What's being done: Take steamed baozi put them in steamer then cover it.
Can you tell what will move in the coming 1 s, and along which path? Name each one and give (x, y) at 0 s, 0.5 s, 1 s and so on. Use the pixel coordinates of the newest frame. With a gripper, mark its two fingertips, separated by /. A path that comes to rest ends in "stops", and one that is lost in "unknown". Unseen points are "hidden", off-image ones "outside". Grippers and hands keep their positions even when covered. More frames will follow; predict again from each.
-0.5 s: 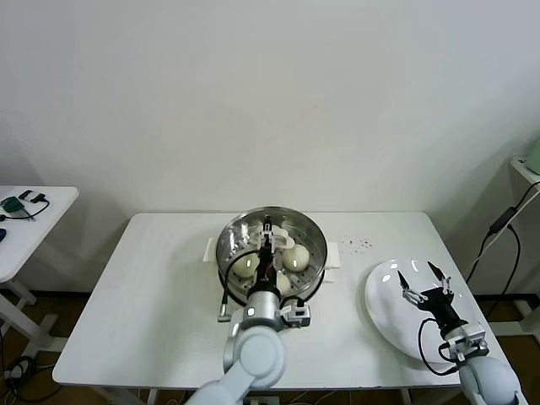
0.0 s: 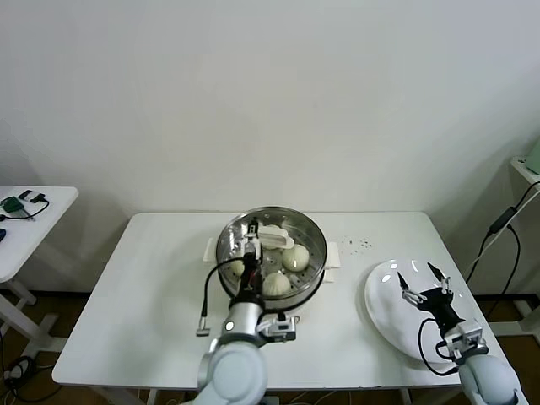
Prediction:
robot's left gripper: (256, 218)/(261, 243) (207, 227)/(224, 251) (147, 255)/(182, 269)

